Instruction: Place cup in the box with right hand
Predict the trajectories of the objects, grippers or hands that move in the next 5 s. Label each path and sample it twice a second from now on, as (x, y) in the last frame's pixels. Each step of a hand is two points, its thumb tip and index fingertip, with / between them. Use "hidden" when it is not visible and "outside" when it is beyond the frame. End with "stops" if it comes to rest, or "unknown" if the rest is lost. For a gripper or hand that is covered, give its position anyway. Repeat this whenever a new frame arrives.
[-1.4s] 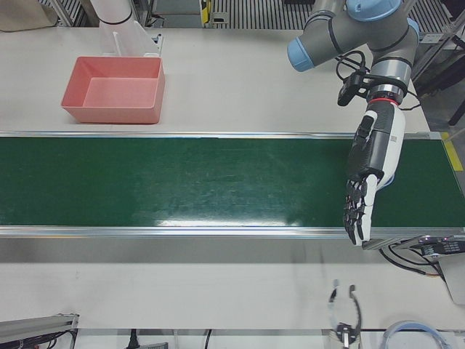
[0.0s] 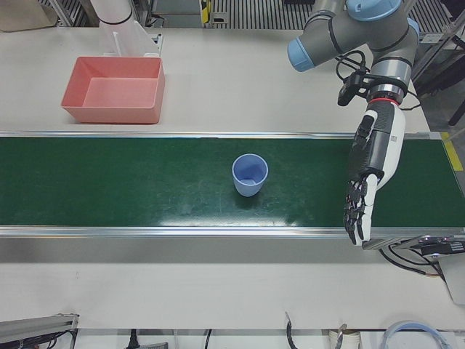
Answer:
blue plastic cup: (250, 174) (202, 174) (157, 174) (113, 174) (70, 174) (30, 174) (5, 174) hidden hidden hidden hidden

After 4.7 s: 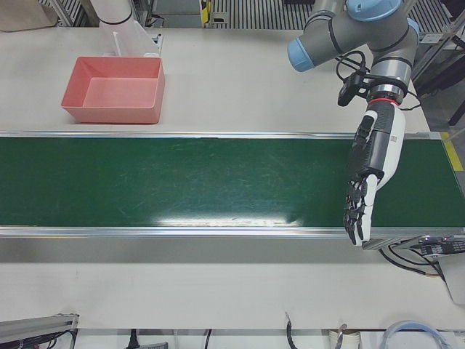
blue plastic cup: hidden hidden hidden hidden (56, 52) (63, 62) (77, 79) (90, 97) (90, 101) (86, 101) (86, 101)
left robot hand: outside outside outside outside (70, 33)/(75, 63) (65, 27)/(70, 59) (56, 17)/(62, 51) (47, 6)/(54, 44) outside outside outside

